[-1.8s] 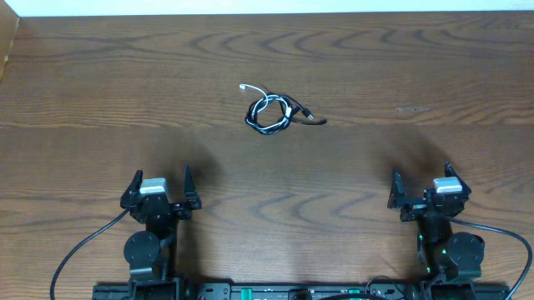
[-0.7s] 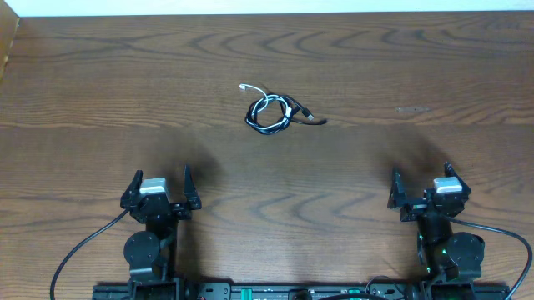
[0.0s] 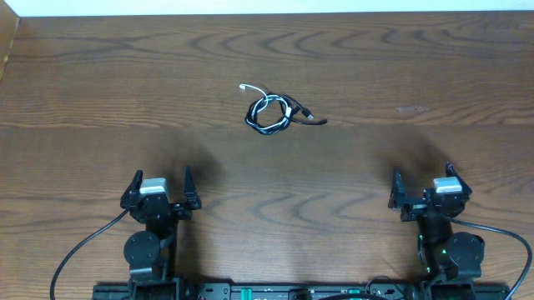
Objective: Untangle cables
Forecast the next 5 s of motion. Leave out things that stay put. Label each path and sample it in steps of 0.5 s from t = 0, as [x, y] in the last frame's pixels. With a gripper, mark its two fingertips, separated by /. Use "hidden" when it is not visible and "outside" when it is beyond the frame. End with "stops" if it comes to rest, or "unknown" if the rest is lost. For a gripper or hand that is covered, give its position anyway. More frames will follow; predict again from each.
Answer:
black cable: [276, 115] [276, 115] [276, 115] [276, 115] [276, 115] [276, 115] [276, 115] [277, 116] [285, 116] [301, 112] [320, 125]
white cable: [267, 110] [267, 110] [267, 110] [267, 110] [267, 110] [267, 110] [267, 110] [269, 111] [280, 111] [300, 107] [321, 119]
robot's left gripper: [143, 172]/[187, 168] [143, 172]/[187, 169] [152, 156]/[196, 158] [189, 102]/[232, 111] [240, 95]/[275, 102] [239, 102]/[274, 96] [244, 113]/[263, 107] [245, 125]/[259, 119] [264, 121]/[266, 120] [279, 97]/[281, 97] [303, 104]/[304, 104]
robot's right gripper: [395, 169]/[442, 165] [388, 171]/[433, 164] [391, 155]/[437, 147] [379, 114]/[421, 108] [368, 101]/[406, 94] [365, 105]/[403, 99] [363, 109]/[399, 105] [363, 110]/[398, 106] [363, 110]/[398, 106] [359, 103]/[394, 98] [341, 98]/[372, 92]

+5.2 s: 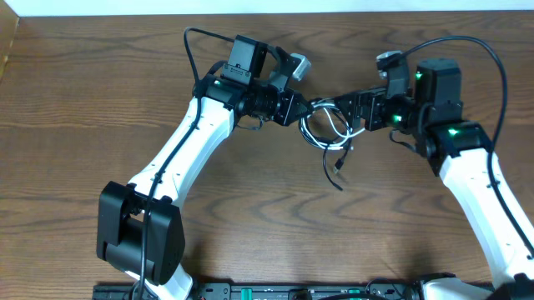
black cable: [328, 132] [321, 129] [318, 129] [326, 129] [340, 128] [351, 127] stops
white cable: [329, 126] [321, 125] [317, 126] [326, 126] [340, 123] [352, 121] stops
robot's left gripper: [310, 109]/[312, 109] [305, 109]/[306, 109] [300, 107]/[301, 108] [286, 103]/[288, 103] [289, 103]/[291, 103] [315, 124]/[322, 122] [338, 120]/[344, 118] [341, 121]/[342, 121] [300, 107]/[302, 107] [313, 118]/[329, 116] [327, 119]/[337, 119]
robot's right gripper: [336, 101]/[364, 95] [323, 118]/[337, 111] [330, 120]/[330, 120] [369, 127]/[370, 128] stops

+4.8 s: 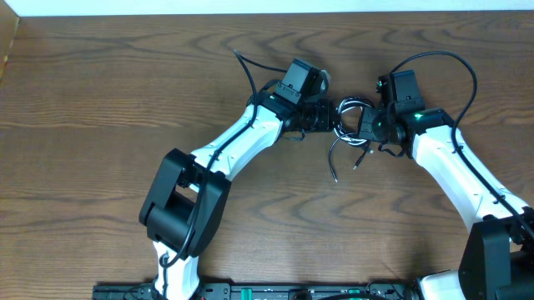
black cable: [352, 127] [349, 129] [345, 131] [337, 130] [330, 129] [333, 129] [332, 130] [331, 130] [331, 130] [332, 130] [317, 117]
white cable: [354, 122] [347, 124] [340, 126] [331, 127] [325, 125] [328, 125] [327, 126] [327, 127] [328, 126] [329, 125] [314, 112]
robot's left gripper: [327, 121]/[339, 120] [336, 121]/[343, 121] [332, 121]/[333, 121] [299, 111]/[300, 111] [306, 114]/[307, 114] [266, 108]/[276, 109] [276, 91]/[301, 93] [300, 104]/[323, 109] [311, 118]/[317, 120] [320, 124]/[321, 124] [292, 117]/[293, 117]
robot's right gripper: [367, 126]/[368, 126] [368, 126]/[368, 127] [366, 128]/[367, 128] [340, 128]/[341, 128] [340, 120]/[341, 120] [342, 119]/[342, 119] [340, 120]/[340, 120] [338, 120]/[338, 120] [336, 119]/[337, 119] [335, 117]/[337, 116] [350, 109]/[364, 107]

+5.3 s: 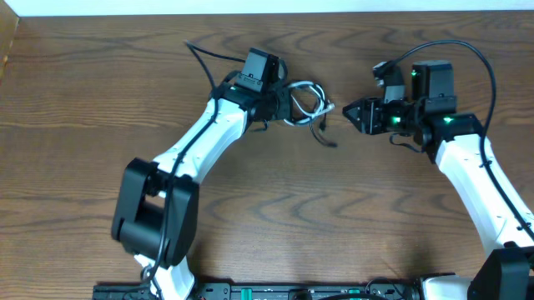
black cable: [306, 108] [298, 83] [289, 85] [281, 87] [283, 89] [288, 90] [301, 92] [296, 96] [292, 97] stops
white cable: [305, 103] [297, 79] [288, 82] [280, 84] [281, 86] [287, 89] [299, 94] [296, 91] [292, 93] stops
robot's left gripper: [285, 103]/[286, 103] [275, 95]/[277, 95] [268, 100]/[270, 100] [260, 97]/[261, 97] [268, 100]/[269, 100] [274, 103]/[275, 102] [298, 104]/[299, 104] [293, 97]/[295, 96] [283, 98]/[284, 98] [276, 96]/[277, 95] [282, 97]/[282, 97]
robot's right gripper: [343, 111]/[355, 110] [316, 130]/[330, 122] [315, 139]/[322, 133] [312, 127]/[312, 127] [302, 100]/[302, 100] [301, 93]/[301, 93] [292, 91]/[292, 91] [285, 89]/[305, 89] [309, 84]/[327, 85] [322, 108]/[339, 105] [314, 114]/[321, 111]

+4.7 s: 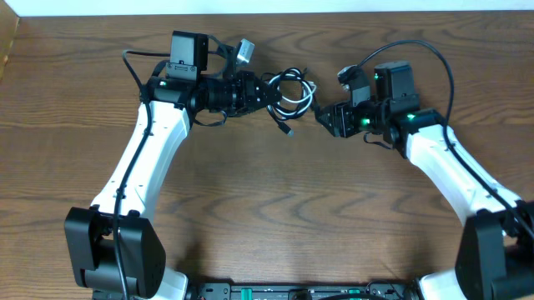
black cable: [290, 97] [290, 96] [290, 94] [296, 88] [297, 88] [290, 93] [288, 99] [299, 105] [310, 112] stops
white cable: [292, 94] [293, 94] [293, 91] [299, 85] [300, 86] [294, 91] [291, 97] [302, 104] [313, 112] stops
robot's left gripper: [280, 96]/[281, 96] [280, 96]/[281, 96] [278, 96]/[279, 95] [299, 87]/[300, 87] [306, 82]/[307, 81] [292, 87]/[293, 86] [289, 90]/[290, 90] [299, 111]/[300, 111] [304, 106]/[304, 105] [305, 100]/[305, 99] [305, 100]/[305, 99]
robot's right gripper: [316, 117]/[331, 112] [318, 110]/[318, 110] [318, 92]/[318, 92] [297, 94]/[297, 94] [289, 93]/[301, 88] [296, 105]/[313, 101] [321, 108]/[338, 106] [332, 100]/[345, 96] [339, 104]/[353, 98] [333, 107]/[348, 98] [326, 104]/[334, 98]

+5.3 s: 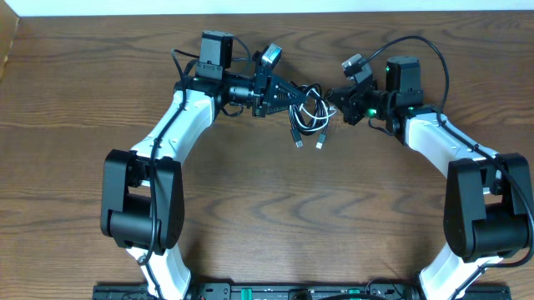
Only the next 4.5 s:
black cable: [309, 111] [309, 108] [311, 109] [314, 97] [316, 85] [319, 81] [322, 77] [320, 77] [316, 74] [318, 67]
white cable: [313, 111] [314, 107] [316, 108] [319, 97] [321, 85] [322, 82] [323, 80] [320, 81] [315, 72] [318, 65]
robot's left gripper: [305, 100]/[305, 99] [305, 98]/[305, 98] [305, 98]/[305, 98] [307, 88]/[307, 87] [310, 70]/[310, 70] [310, 70]/[310, 70] [310, 71]/[310, 70] [314, 73]/[314, 72] [319, 72]/[319, 71] [321, 70]/[321, 70]
robot's right gripper: [328, 96]/[328, 96] [347, 85]/[347, 85] [343, 89]/[353, 84] [335, 106]/[346, 101] [332, 90]/[333, 89] [357, 75]/[357, 75] [352, 60]/[352, 60] [318, 65]/[318, 65] [299, 57]/[299, 57] [310, 46]/[310, 46]

